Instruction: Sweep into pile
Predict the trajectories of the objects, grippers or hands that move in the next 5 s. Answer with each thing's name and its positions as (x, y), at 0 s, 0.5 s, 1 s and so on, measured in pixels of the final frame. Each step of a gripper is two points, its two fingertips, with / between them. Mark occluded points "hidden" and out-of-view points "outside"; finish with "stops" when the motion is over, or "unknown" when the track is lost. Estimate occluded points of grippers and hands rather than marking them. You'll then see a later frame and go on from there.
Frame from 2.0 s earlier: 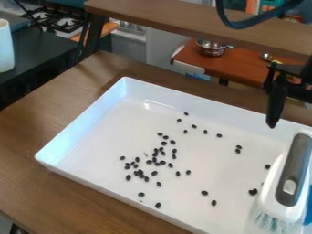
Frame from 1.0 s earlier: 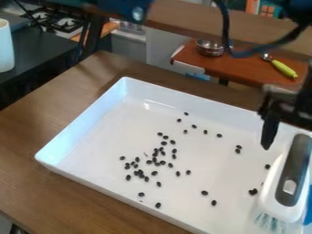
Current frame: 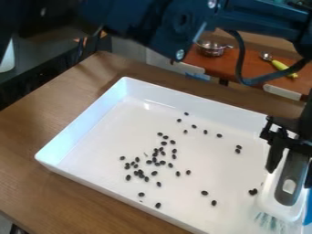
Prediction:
white scrub brush with gray handle: (285, 184) (273, 183) (246, 176) (214, 169) (182, 159) (136, 150) (94, 151) (94, 156) (168, 143) (221, 154) (255, 161)
white rectangular tray: (189, 159) (189, 159) (189, 159) (189, 159) (189, 159) (189, 159) (186, 163) (178, 171) stops
black beans: (170, 163) (169, 163) (167, 162) (163, 161) (154, 159) (130, 154) (107, 157) (97, 171) stops
black robot gripper: (270, 172)/(307, 188) (260, 173)/(293, 184) (233, 168)/(263, 177) (200, 159)/(229, 170) (168, 149)/(194, 160) (120, 138)/(143, 149) (78, 133)/(100, 145) (77, 136)/(101, 148) (150, 129)/(177, 137) (205, 138)/(234, 148) (243, 146)/(272, 155)

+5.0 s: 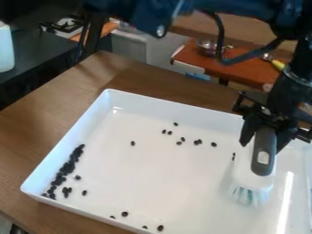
white scrub brush with gray handle: (255, 161) (260, 163) (257, 163) (225, 151) (199, 142) (175, 137) (156, 133) (130, 135) (111, 142) (142, 156) (202, 170)
black beans: (98, 171) (98, 171) (98, 171) (97, 170) (95, 170) (91, 170) (87, 169) (81, 169) (77, 170) stops
black robot gripper: (243, 146)/(272, 155) (247, 149)/(276, 158) (243, 149)/(273, 157) (211, 138)/(237, 145) (187, 130)/(211, 138) (161, 126)/(186, 132) (141, 123)/(166, 128) (113, 125)/(137, 130) (91, 131)/(116, 137) (123, 142)/(151, 147) (186, 152)/(217, 157)

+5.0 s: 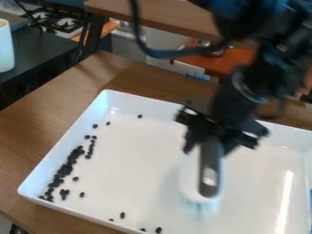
white scrub brush with gray handle: (202, 170) (264, 194) (297, 215) (308, 227) (310, 229) (293, 226) (251, 219) (210, 209) (177, 200) (145, 190) (106, 179)
black robot gripper: (186, 152)/(217, 157) (241, 173)/(280, 180) (281, 193)/(310, 202) (297, 212)/(310, 220) (301, 212)/(310, 221) (277, 209)/(306, 218) (228, 197)/(267, 208) (188, 185)/(224, 198) (155, 174)/(188, 189) (123, 164)/(154, 179) (82, 150)/(111, 167)

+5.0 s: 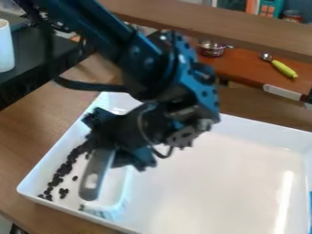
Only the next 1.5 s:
white scrub brush with gray handle: (106, 179) (81, 168) (112, 144) (205, 147)
black beans: (71, 170) (67, 172) (65, 175) (65, 175)
black robot gripper: (82, 150)/(111, 167) (57, 140)/(83, 158) (84, 115)/(112, 132) (179, 120)/(214, 131)

